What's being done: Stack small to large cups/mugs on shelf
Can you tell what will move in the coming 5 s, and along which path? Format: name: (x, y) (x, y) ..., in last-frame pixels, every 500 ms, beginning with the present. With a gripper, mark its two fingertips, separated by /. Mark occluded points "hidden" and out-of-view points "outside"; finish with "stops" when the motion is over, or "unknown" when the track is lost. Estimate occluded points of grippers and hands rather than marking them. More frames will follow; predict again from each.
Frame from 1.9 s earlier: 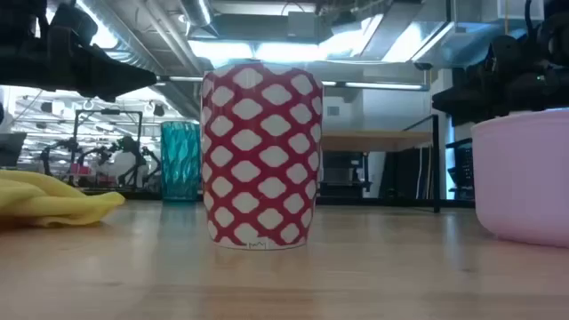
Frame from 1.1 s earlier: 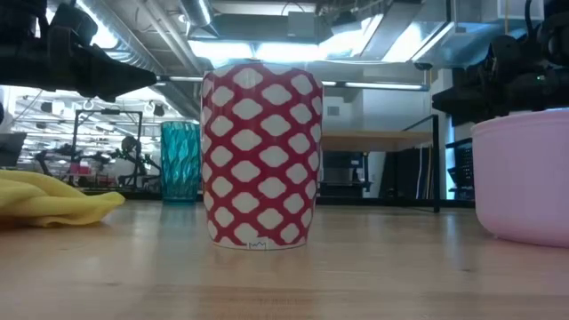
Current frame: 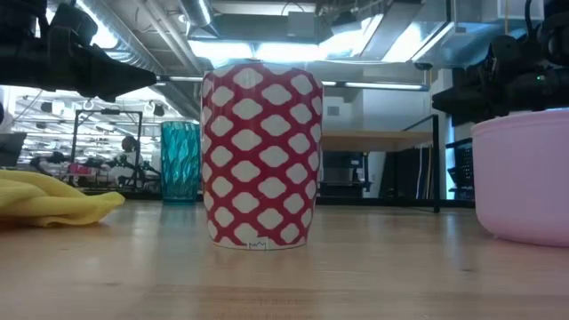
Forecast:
robot's left gripper: (156, 80)/(154, 78) (156, 80)/(154, 78) (156, 80)/(155, 78) (156, 67)/(154, 60) (153, 42)/(150, 32) outside (186, 81)/(184, 79) (178, 110)/(177, 108) (170, 121)/(167, 120) (178, 116)/(175, 114) (179, 117)/(175, 116)

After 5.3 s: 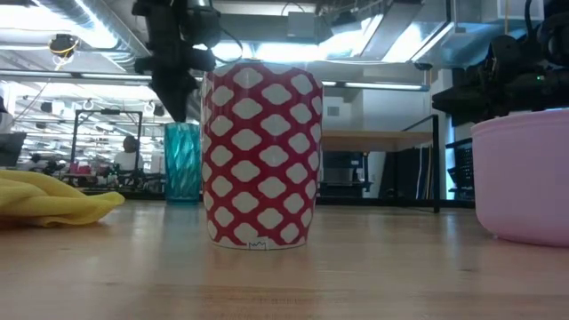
teal textured glass: (184, 163) (185, 163) (185, 163) (185, 163) (203, 127) (221, 90) (239, 54) (250, 62) (260, 70) hidden hidden
robot's left gripper: (182, 124)/(178, 124) (183, 126)/(179, 125) (187, 120)/(184, 120) (191, 135)/(188, 135) (184, 139)/(184, 139) (196, 60)/(196, 59) (230, 35)/(230, 35) (254, 32)/(254, 32) (258, 52)/(258, 52) (257, 70)/(257, 70) (258, 70)/(257, 69)

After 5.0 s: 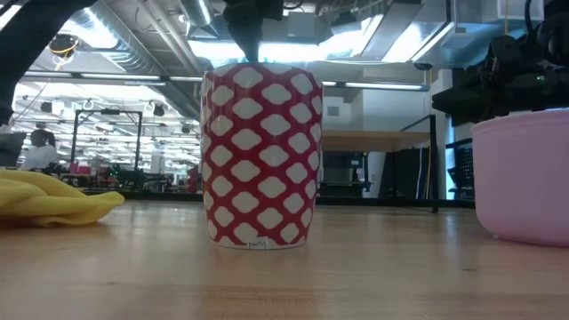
teal textured glass: hidden (260, 77) (263, 81) (262, 93) (261, 95) stops
robot's left gripper: (258, 70)/(257, 69) (260, 60)/(260, 59) (264, 56)/(264, 55) (266, 64)/(266, 63) (267, 64)/(267, 63) (264, 68)/(264, 68) (274, 64)/(274, 64) (263, 69)/(262, 69) stops

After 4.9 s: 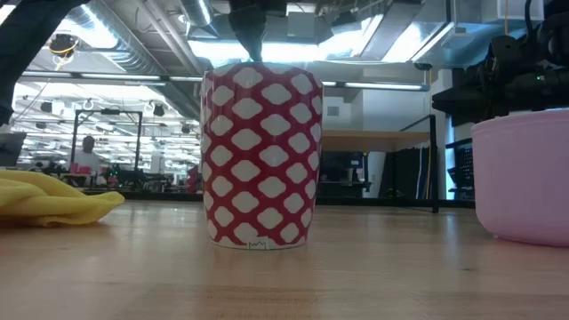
robot's left gripper: (262, 69)/(261, 68) (261, 65)/(260, 64) (253, 46)/(252, 46) (242, 11)/(243, 8) outside (207, 2)/outside (182, 37)/(183, 28) (194, 52)/(194, 42) (205, 51)/(208, 40) (232, 68)/(244, 60) (219, 85)/(231, 78)
robot's right gripper: (432, 100)/(432, 106) (432, 100)/(432, 106) (432, 100)/(432, 106) (432, 100)/(432, 106) (432, 100)/(432, 106) (431, 94)/(431, 102) outside outside outside outside outside

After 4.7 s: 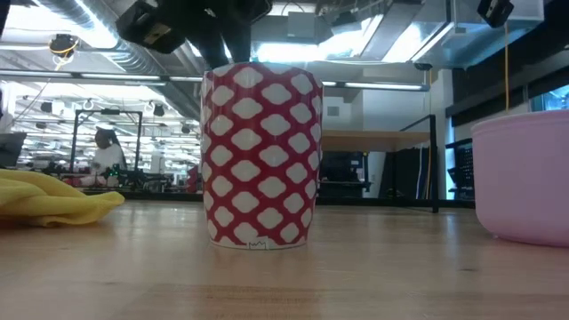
robot's left gripper: (230, 79)/(242, 71) (216, 87)/(227, 80) (231, 82)/(242, 74) outside outside outside (207, 50)/(218, 44) (205, 57)/(225, 49) (211, 89)/(237, 82) (219, 104)/(244, 99) (199, 123)/(220, 121)

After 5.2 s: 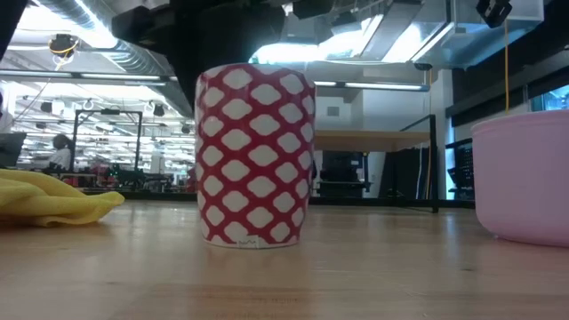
red and white patterned mug: (254, 155) (260, 154) (263, 154) (256, 155) (255, 156) (257, 157) (258, 157) (259, 157) (263, 158) stops
robot's left gripper: (206, 123)/(219, 121) (224, 120)/(226, 120) (265, 124)/(265, 124) (284, 125)/(281, 124) (292, 111)/(284, 109) (248, 65)/(249, 57) (192, 54)/(206, 50) (191, 60)/(210, 58) (200, 83)/(222, 81) (211, 82)/(233, 79) (196, 91)/(216, 90)

